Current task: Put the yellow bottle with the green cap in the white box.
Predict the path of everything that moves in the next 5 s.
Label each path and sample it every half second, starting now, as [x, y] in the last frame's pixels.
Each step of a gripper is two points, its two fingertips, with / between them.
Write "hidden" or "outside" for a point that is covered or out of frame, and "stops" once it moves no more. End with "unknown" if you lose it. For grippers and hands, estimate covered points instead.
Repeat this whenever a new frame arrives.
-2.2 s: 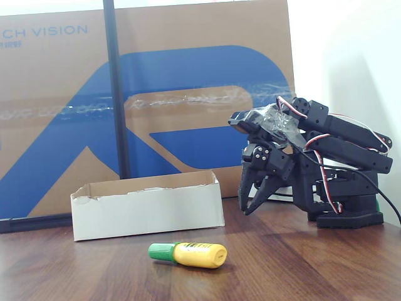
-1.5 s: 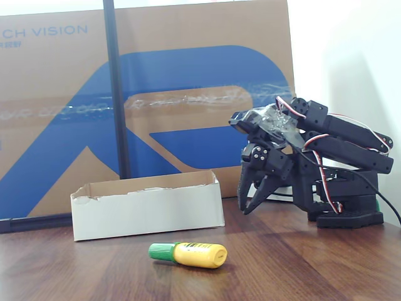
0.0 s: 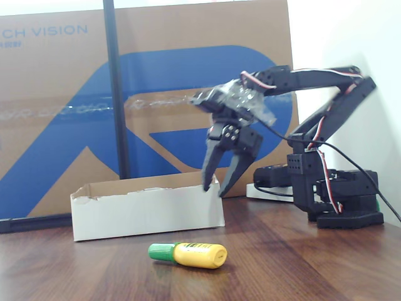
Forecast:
yellow bottle with green cap: [189, 255] [189, 255] [189, 255] [189, 255] [189, 255] [190, 254] [191, 254] [193, 251] [202, 237] [211, 222] [215, 201]
black robot gripper: [206, 190]/[221, 196] [208, 199]/[224, 207] [185, 209]/[210, 218] [173, 217]/[205, 224] [188, 222]/[221, 221] [193, 231]/[227, 223] [184, 243]/[219, 232] [181, 251]/[215, 239] [197, 246]/[222, 237] [213, 242]/[230, 234] [221, 228]/[232, 224]

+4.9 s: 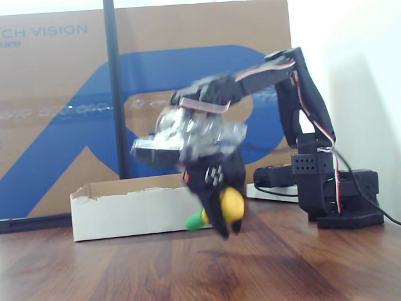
yellow bottle with green cap: [218, 211] [204, 164] [190, 129] [178, 140] [166, 151] hidden hidden hidden hidden hidden hidden
black robot gripper: [226, 238]/[236, 233] [203, 189]/[215, 187] [182, 151]/[196, 153] [170, 159]/[182, 161] [158, 167]/[169, 169] [159, 169]/[166, 171] [179, 167]/[182, 169] [212, 164]/[217, 167] [225, 196]/[229, 199] [234, 210]/[238, 214] [241, 214]/[244, 217]

